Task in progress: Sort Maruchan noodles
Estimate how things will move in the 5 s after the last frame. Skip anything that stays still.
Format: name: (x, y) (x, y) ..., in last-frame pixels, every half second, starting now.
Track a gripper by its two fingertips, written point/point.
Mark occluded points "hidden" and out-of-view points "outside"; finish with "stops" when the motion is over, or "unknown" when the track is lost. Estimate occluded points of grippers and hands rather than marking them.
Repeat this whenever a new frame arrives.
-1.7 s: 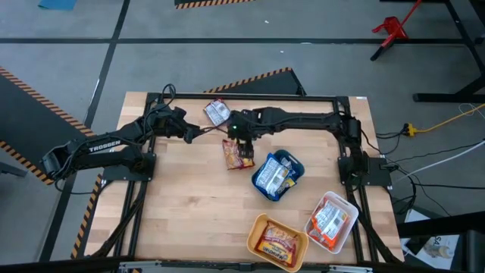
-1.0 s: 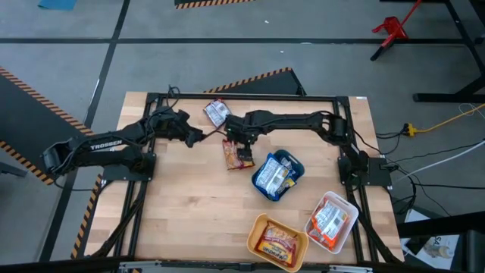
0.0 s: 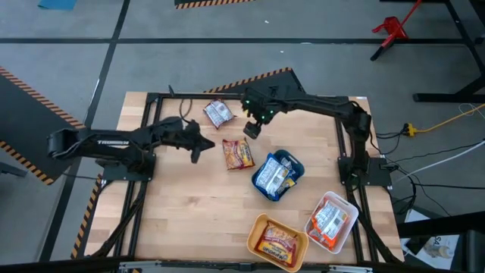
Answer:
robot's left gripper: (215, 144)/(215, 145) (226, 149)/(226, 149) (230, 149)/(230, 149) (226, 147)/(226, 147) (234, 140)/(234, 140) (240, 146)/(240, 146) (236, 148)/(236, 148) (236, 148)/(236, 148) (236, 148)/(236, 148) (232, 149)/(232, 149) (229, 147)/(229, 147)
robot's right gripper: (250, 132)/(257, 120) (244, 141)/(253, 131) (245, 145)/(254, 136) (236, 148)/(247, 142) (236, 134)/(248, 130) (241, 133)/(254, 129) (245, 136)/(258, 135) (246, 138)/(258, 138) (250, 137)/(263, 137) (247, 136)/(259, 137) (244, 139)/(255, 139)

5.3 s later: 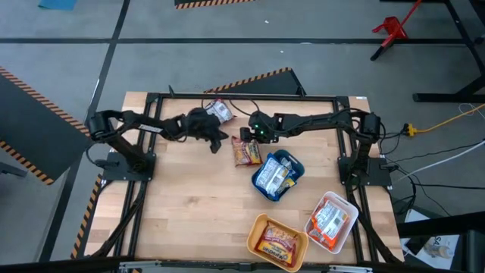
red and yellow Maruchan noodle packet: (246, 151) (246, 151) (247, 151) (247, 151) (246, 151) (245, 150) (242, 148) (249, 148) (255, 148) (262, 145) (266, 144)
robot's left gripper: (229, 136)/(229, 136) (236, 148)/(236, 148) (233, 152)/(233, 152) (240, 150)/(240, 150) (239, 152)/(239, 152) (237, 152)/(237, 152) (235, 152)/(235, 152) (240, 142)/(240, 142) (248, 148)/(248, 148) (246, 150)/(246, 150) (252, 136)/(252, 136)
robot's right gripper: (243, 138)/(254, 139) (243, 138)/(254, 139) (243, 138)/(254, 139) (243, 138)/(254, 139) (243, 142)/(254, 143) (248, 133)/(260, 133) (245, 134)/(256, 134) (248, 129)/(259, 128) (249, 128)/(260, 128) (252, 131)/(264, 129) (255, 125)/(267, 123)

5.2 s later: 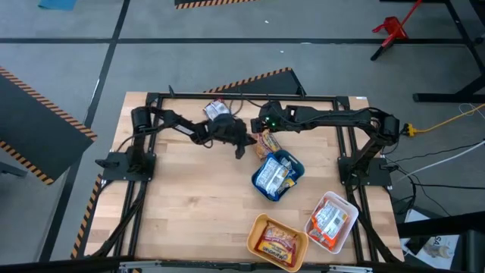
robot's left gripper: (257, 141)/(257, 141) (252, 146)/(252, 146) (250, 146)/(250, 146) (255, 137)/(255, 137) (261, 143)/(261, 143) (256, 146)/(256, 146) (251, 146)/(251, 146) (251, 146)/(251, 146) (246, 139)/(246, 139) (234, 133)/(234, 133) (232, 140)/(232, 140)
robot's right gripper: (256, 124)/(268, 123) (257, 127)/(270, 126) (259, 127)/(271, 124) (258, 124)/(271, 121) (258, 125)/(271, 123) (258, 125)/(270, 123) (258, 125)/(270, 123) (260, 126)/(272, 124) (267, 125)/(280, 123) (269, 128)/(282, 127) (270, 137)/(283, 135)

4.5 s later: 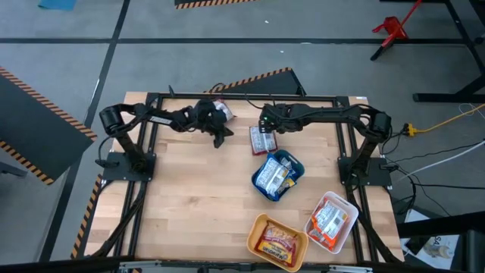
red and yellow Maruchan noodle packet: (263, 140) (259, 141) (255, 143) (253, 144) (254, 144) (254, 144) (254, 144) (253, 145) (250, 147) (248, 148) (246, 148)
robot's left gripper: (234, 133)/(234, 133) (232, 140)/(232, 140) (234, 138)/(234, 138) (242, 140)/(242, 140) (247, 140)/(247, 140) (251, 142)/(251, 142) (248, 146)/(248, 146) (246, 149)/(246, 149) (242, 151)/(242, 151) stops
robot's right gripper: (269, 128)/(282, 127) (270, 137)/(283, 135) (257, 139)/(269, 136) (257, 128)/(268, 125) (260, 130)/(271, 126) (262, 131)/(274, 128) (252, 131)/(263, 127) (253, 129)/(263, 125) stops

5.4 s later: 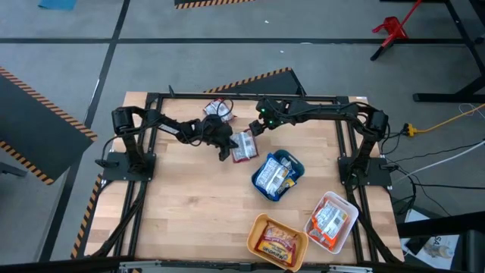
robot's left gripper: (238, 146)/(238, 146) (239, 141)/(239, 141) (239, 142)/(239, 142) (234, 142)/(234, 142) (231, 143)/(231, 143) (231, 143)/(231, 143) (230, 143)/(230, 143) (230, 143)/(230, 143) (231, 143)/(231, 143) (230, 137)/(230, 137) (222, 124)/(222, 124)
robot's right gripper: (254, 127)/(265, 122) (254, 127)/(265, 121) (254, 126)/(264, 121) (254, 126)/(264, 121) (246, 127)/(256, 122) (245, 134)/(254, 130) (244, 136)/(253, 133) (239, 146)/(247, 143) (238, 145)/(242, 143) (238, 144)/(242, 143) (236, 139)/(239, 138)

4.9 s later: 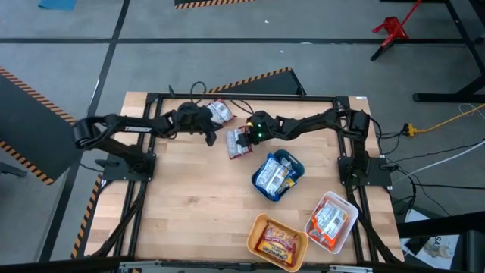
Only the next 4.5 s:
red and yellow Maruchan noodle packet: (239, 143) (230, 129) (231, 131) (236, 124) (256, 135) (265, 178) (273, 222) (274, 238) (276, 242) (275, 246)
robot's left gripper: (223, 126)/(223, 126) (219, 127)/(219, 127) (219, 125)/(219, 125) (214, 120)/(215, 121) (201, 102)/(202, 103) stops
robot's right gripper: (237, 141)/(240, 140) (227, 128)/(230, 127) (227, 129)/(231, 128) (231, 123)/(235, 122) (251, 134)/(255, 132) (272, 196)/(273, 192) (280, 233)/(282, 227) (273, 240)/(275, 234) (275, 243)/(277, 237) (277, 245)/(280, 236)

